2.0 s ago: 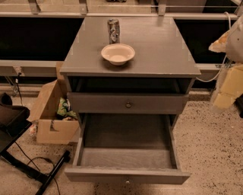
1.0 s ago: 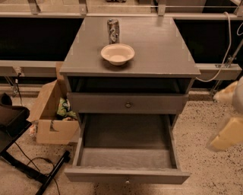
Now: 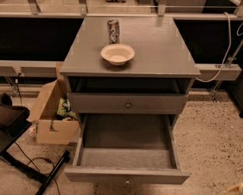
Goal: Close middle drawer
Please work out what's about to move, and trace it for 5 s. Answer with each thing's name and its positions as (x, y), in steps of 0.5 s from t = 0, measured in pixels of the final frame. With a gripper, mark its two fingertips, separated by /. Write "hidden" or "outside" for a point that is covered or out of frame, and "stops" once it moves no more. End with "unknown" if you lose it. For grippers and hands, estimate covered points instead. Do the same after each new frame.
robot gripper: (219, 193)/(216, 193) outside outside outside outside outside outside outside outside (134, 193)/(138, 193) (131, 189)/(136, 193)

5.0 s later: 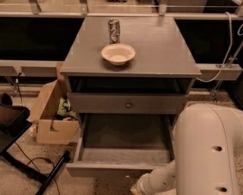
grey wooden drawer with knob: (127, 145) (127, 142) (127, 136) (127, 131) (127, 126) (127, 123) (127, 122) (127, 118) stops
robot gripper: (131, 189)/(136, 193) (129, 185)/(134, 189) (128, 180)/(133, 185) (125, 173)/(130, 177) (122, 166)/(127, 170) (121, 160)/(126, 164) (121, 155)/(126, 158) (122, 148)/(126, 150) (122, 145)/(126, 148) (122, 155)/(126, 158) (126, 174)/(129, 177)

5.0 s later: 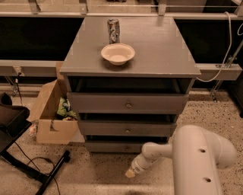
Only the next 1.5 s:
robot gripper: (126, 174)/(129, 177) (133, 171)/(137, 175) (144, 174)/(149, 180) (159, 181)/(163, 187)

